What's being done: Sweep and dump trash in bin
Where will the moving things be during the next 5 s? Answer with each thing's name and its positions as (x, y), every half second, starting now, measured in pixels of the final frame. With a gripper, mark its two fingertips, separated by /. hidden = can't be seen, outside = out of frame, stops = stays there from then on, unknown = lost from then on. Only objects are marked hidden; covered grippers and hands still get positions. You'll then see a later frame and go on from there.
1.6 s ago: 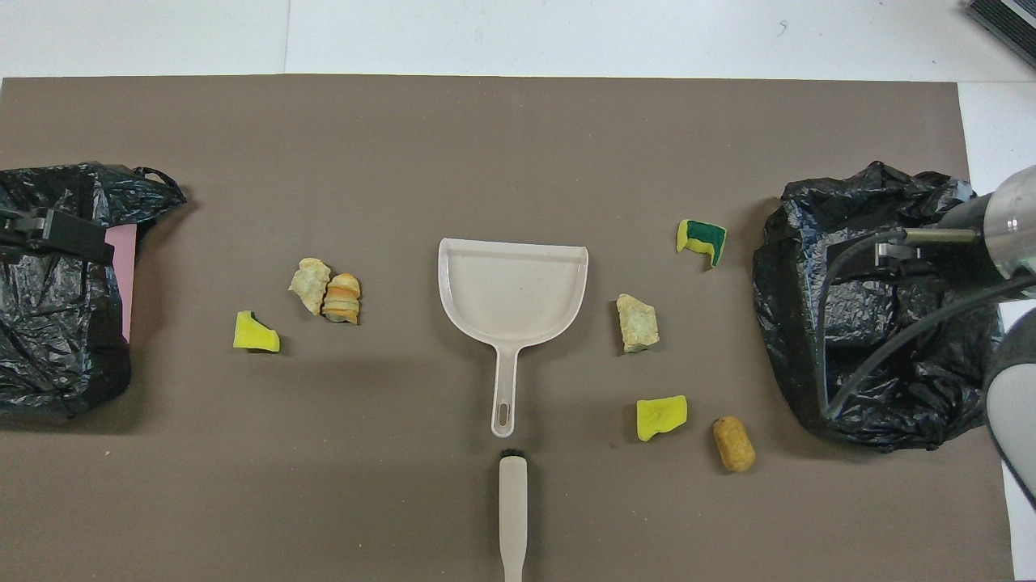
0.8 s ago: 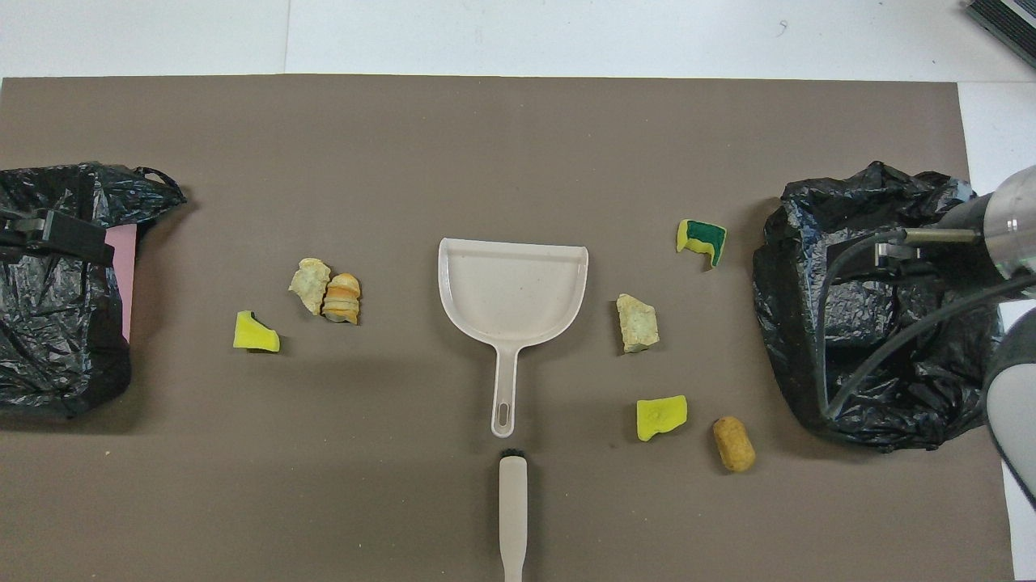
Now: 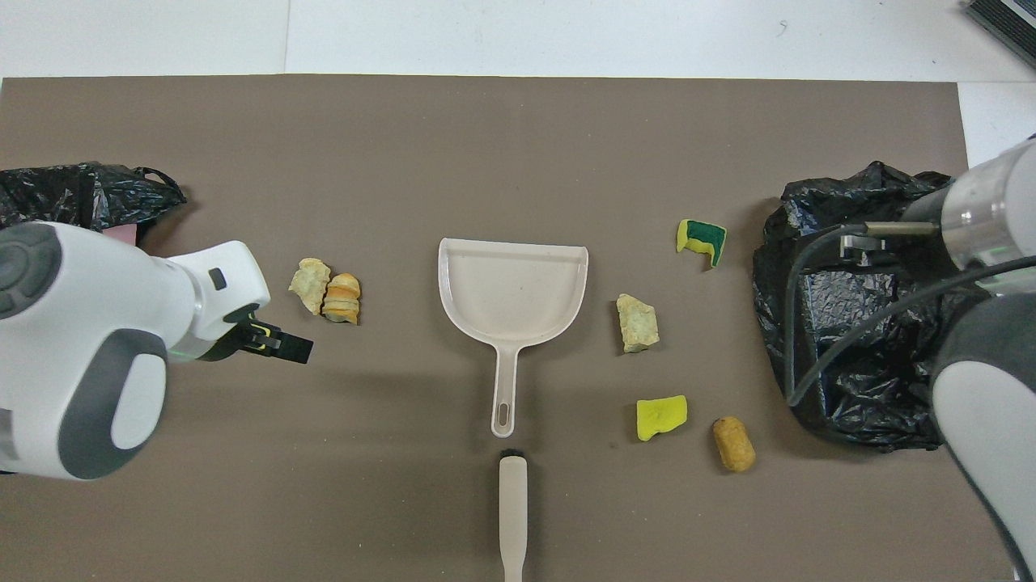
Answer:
beige dustpan: (512, 307) (512, 307) (512, 307) (512, 307) (512, 307) (512, 307) (512, 307) (510, 307) (507, 289) (512, 267) (515, 270)
beige hand brush: (513, 537) (513, 537) (513, 537) (513, 537) (513, 537) (513, 537) (513, 537) hidden (453, 508) (409, 483) (350, 435)
robot's left gripper: (303, 347)/(241, 329) (407, 417)/(352, 393) (478, 499)/(420, 477) (517, 564)/(459, 540) outside/(480, 580) outside/(482, 580) outside (506, 574)/(490, 569) (463, 538)/(447, 536) (408, 510)/(391, 507) (347, 442)/(330, 443)
robot's right gripper: (891, 268)/(800, 262) (693, 262)/(617, 255) (592, 295)/(522, 289) (540, 339)/(476, 333) (540, 377)/(480, 372) (537, 392)/(490, 389) (520, 396)/(480, 393) (510, 397)/(490, 396) (519, 379)/(498, 380) (592, 330)/(574, 342) (622, 304)/(616, 324)

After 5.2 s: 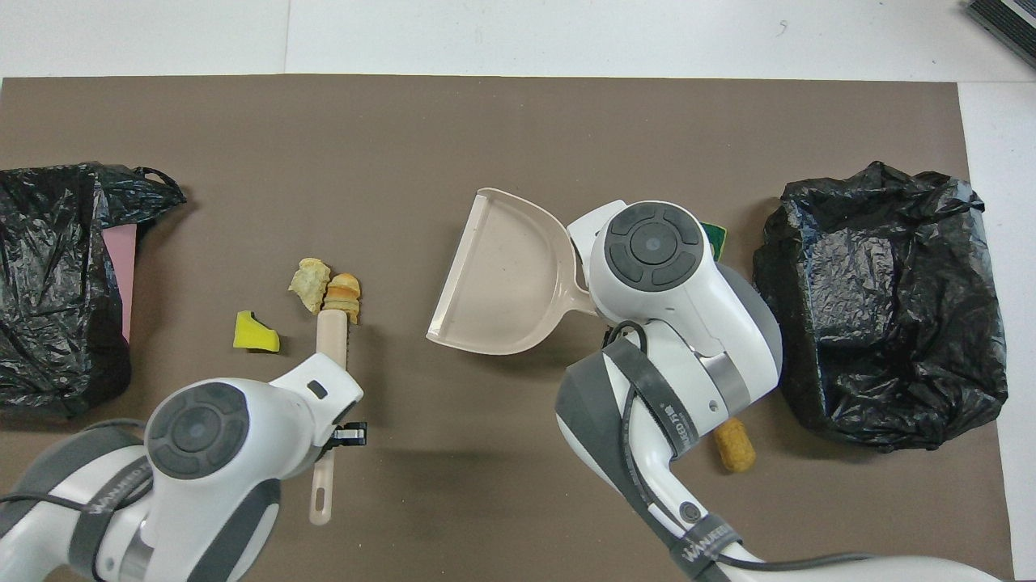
beige dustpan: (515, 278) (508, 302) (475, 334) stops
beige hand brush: (329, 412) (252, 366) (201, 343) (253, 324) (323, 335) (382, 362) (406, 377) (318, 397) (274, 414) (335, 415) (400, 404)
pale bread chunk: (309, 285) (309, 285) (309, 285) (309, 285) (359, 294) (418, 300) (456, 304) stops
striped croissant piece: (342, 299) (342, 299) (342, 299) (342, 299) (389, 307) (449, 321) (489, 331) stops
yellow sponge wedge: (254, 333) (254, 333) (254, 333) (285, 331) (340, 359) hidden hidden hidden (346, 370) (364, 369) (449, 370)
robot's left gripper: (308, 409)/(290, 411) (220, 383)/(202, 388) (210, 367)/(194, 371) (265, 346)/(249, 347) (329, 357)/(314, 356) (415, 395)/(400, 393) (409, 400)/(394, 399) (301, 413)/(283, 418) (286, 434)/(270, 441) (350, 432)/(334, 438) (431, 422)/(416, 427)
robot's right gripper: (626, 297)/(623, 319) (586, 297)/(587, 318) (568, 310)/(570, 330) stops

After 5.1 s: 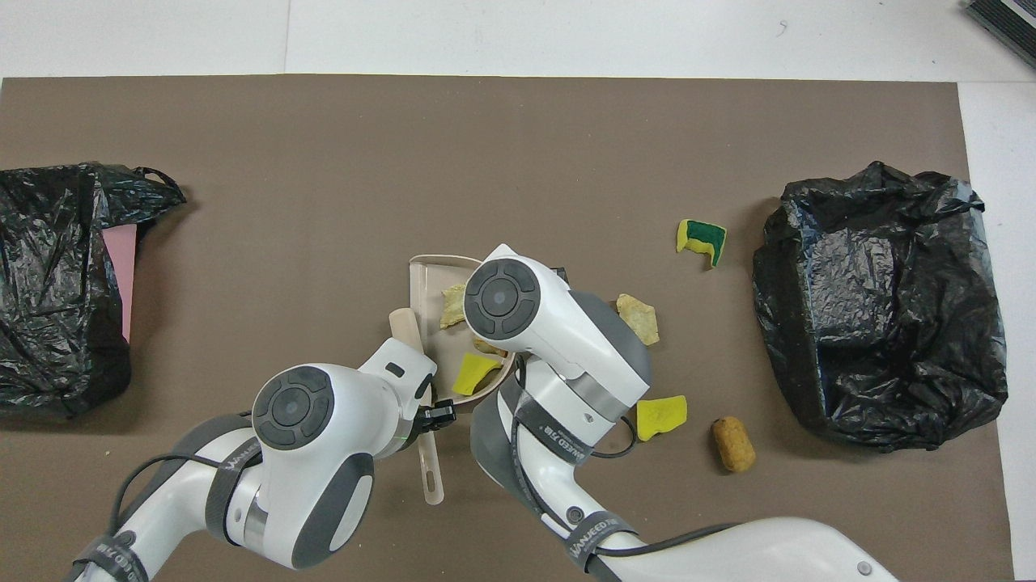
beige dustpan: (474, 330) (486, 315) (556, 299) (658, 273) (771, 266) (850, 285) (885, 301) (904, 317) (927, 330) (919, 323) (910, 320)
beige hand brush: (418, 401) (384, 380) (421, 412) (463, 470) (469, 486) stops
pale bread chunk: (456, 304) (472, 286) (547, 270) (652, 246) (769, 240) (845, 253) (871, 255) (889, 265) (858, 245) (853, 231) (856, 231)
striped croissant piece: (489, 331) (503, 317) (578, 302) (678, 289) (784, 292) (863, 308) (904, 308) (928, 315) (914, 286) (906, 270) (813, 243)
yellow sponge wedge: (476, 372) (487, 357) (559, 346) (648, 329) (747, 318) (826, 320) (863, 307) (877, 294) (853, 277) (832, 309) (835, 312)
robot's left gripper: (435, 419)/(419, 423) (403, 399)/(388, 404) (426, 421)/(410, 424) (486, 495)/(469, 498) (487, 511)/(455, 517) (465, 420)/(404, 440) (399, 338)/(339, 359) (305, 285)/(238, 300) (196, 268)/(120, 271) (159, 278)/(74, 275) (156, 275)/(71, 272)
robot's right gripper: (565, 312)/(567, 332) (579, 296)/(580, 317) (664, 282)/(664, 304) (785, 288)/(782, 311) (891, 322)/(883, 342) (997, 367)/(991, 385) outside outside outside outside outside

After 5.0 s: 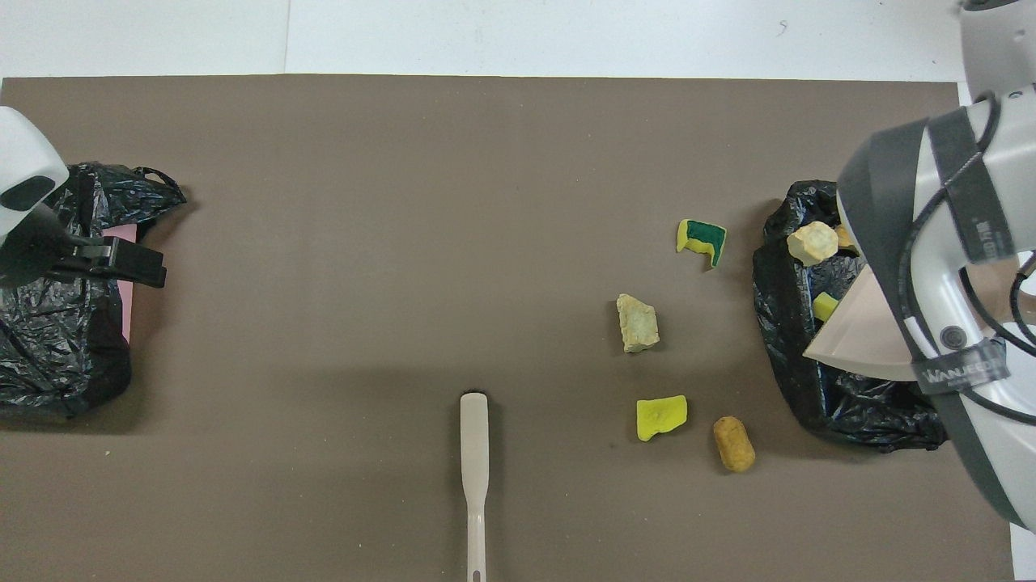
beige dustpan: (910, 320) (916, 311) (844, 226) (741, 140) (617, 159) (504, 189) (459, 213) (459, 224) stops
robot's left gripper: (156, 275)/(71, 272) (143, 261)/(55, 258) (128, 261)/(39, 257) (130, 261)/(42, 257) (130, 261)/(42, 257) (130, 261)/(43, 257) (132, 265)/(45, 260) (137, 266)/(50, 260) (136, 268)/(50, 260) (202, 261)/(123, 246) (307, 252)/(236, 237)
robot's right gripper: outside outside (1015, 304)/(990, 326) (819, 247)/(791, 259) (610, 250)/(587, 253) (496, 284)/(475, 284) (459, 303)/(439, 302) (464, 309)/(444, 309) (474, 307)/(433, 306) (499, 358)/(428, 359) (511, 491)/(439, 496)

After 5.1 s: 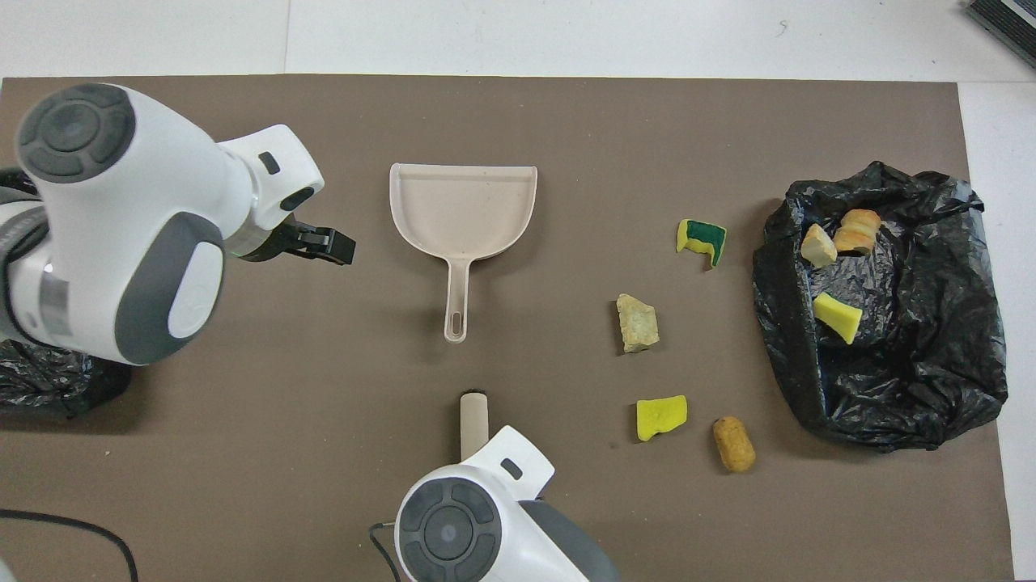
beige dustpan: (463, 226) (463, 226) (463, 226) (459, 222) (436, 201) (397, 173) (393, 195) (401, 239) (432, 295) (472, 330) (494, 336)
beige hand brush: (474, 482) (474, 482) (474, 482) (480, 482) (508, 481) (610, 484) (691, 508) (730, 525) (724, 514) (689, 476) (629, 420)
yellow sponge block: (660, 417) (660, 417) (660, 417) (660, 417) (660, 417) (660, 417) (660, 417) (660, 417) (660, 417) (653, 412) (643, 406)
pale squarish bread chunk: (636, 323) (636, 323) (636, 323) (636, 323) (636, 323) (636, 323) (636, 323) (636, 323) (636, 323) (636, 323) (617, 305)
brown nugget: (733, 443) (733, 443) (733, 443) (733, 443) (733, 443) (733, 443) (733, 443) (733, 443) (728, 438) (703, 409) (653, 349)
robot's left gripper: (340, 254)/(271, 241) (450, 270)/(386, 264) (480, 291)/(420, 284) (470, 284)/(438, 280) (429, 252)/(409, 250) (379, 234)/(359, 229) (342, 252)/(325, 240) (333, 274)/(323, 256) (351, 319)/(347, 299) (408, 347)/(406, 327) (420, 350)/(419, 329)
robot's right gripper: (516, 507)/(446, 511) (506, 548)/(443, 549) (496, 548)/(453, 546) (484, 549)/(467, 548) (501, 553)/(483, 550) (592, 561)/(574, 551) (666, 570)/(650, 556) outside/(692, 575) (693, 572)/(679, 558) (663, 532)/(650, 518) (601, 463)/(588, 450)

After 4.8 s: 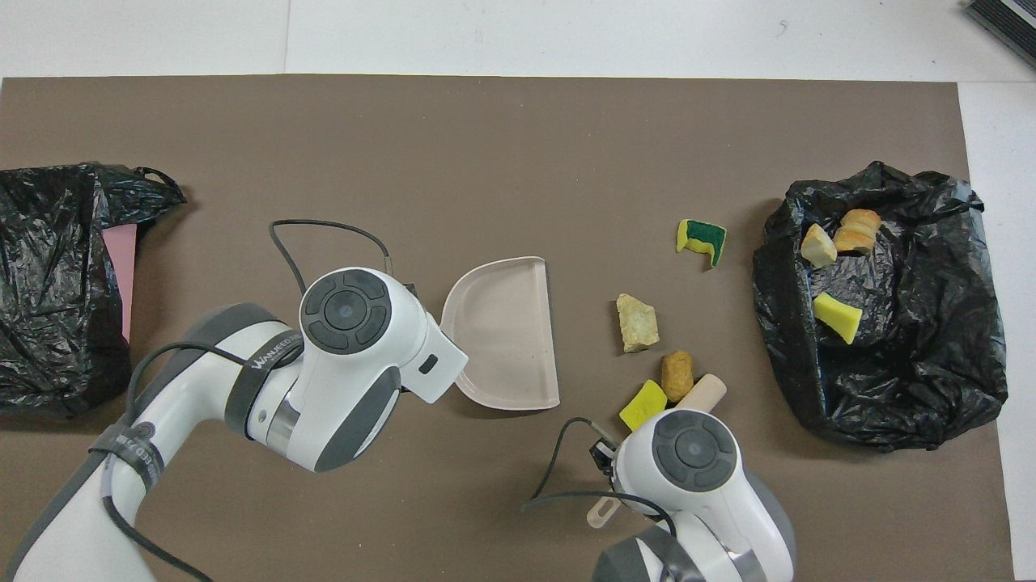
beige dustpan: (492, 336) (497, 336) (494, 336) (472, 310) (471, 305) (479, 309) (486, 313) (488, 318) (489, 320) (488, 318) (460, 305)
beige hand brush: (660, 446) (587, 386) (540, 408) (547, 400) (632, 310) (719, 272) (737, 270) (681, 284) hidden hidden hidden
yellow sponge block: (643, 406) hidden (533, 344) (513, 329) (508, 320) (513, 324) (519, 327) (522, 331) (501, 340) (476, 340) (442, 319)
pale squarish bread chunk: (636, 323) (592, 280) (577, 266) (576, 265) (576, 265) (576, 265) (576, 265) (576, 265) (531, 276) (484, 285) (454, 273)
brown nugget: (677, 377) (622, 313) (590, 304) (589, 304) (589, 304) (589, 304) (589, 304) (589, 304) hidden hidden (473, 348)
green and yellow sponge piece: (701, 241) (701, 241) (701, 241) (701, 241) (701, 241) hidden (701, 241) (647, 256) hidden hidden (476, 302)
robot's left gripper: (418, 350)/(417, 330) (424, 351)/(423, 331) (423, 350)/(421, 330) (404, 335)/(400, 316) (403, 337)/(396, 318) (411, 346)/(403, 328) (417, 350)/(409, 331) (420, 355)/(413, 336) (420, 357)/(413, 338) (424, 354)/(416, 335) (396, 336)/(391, 318)
robot's right gripper: (630, 496)/(618, 483) (569, 428)/(557, 416) (527, 464)/(512, 456) (555, 460)/(537, 459) (654, 366)/(636, 367) (748, 308)/(729, 309) (763, 310)/(745, 312) (722, 331)/(705, 334) (622, 371)/(606, 376) (566, 406)/(550, 413) (587, 401)/(569, 405)

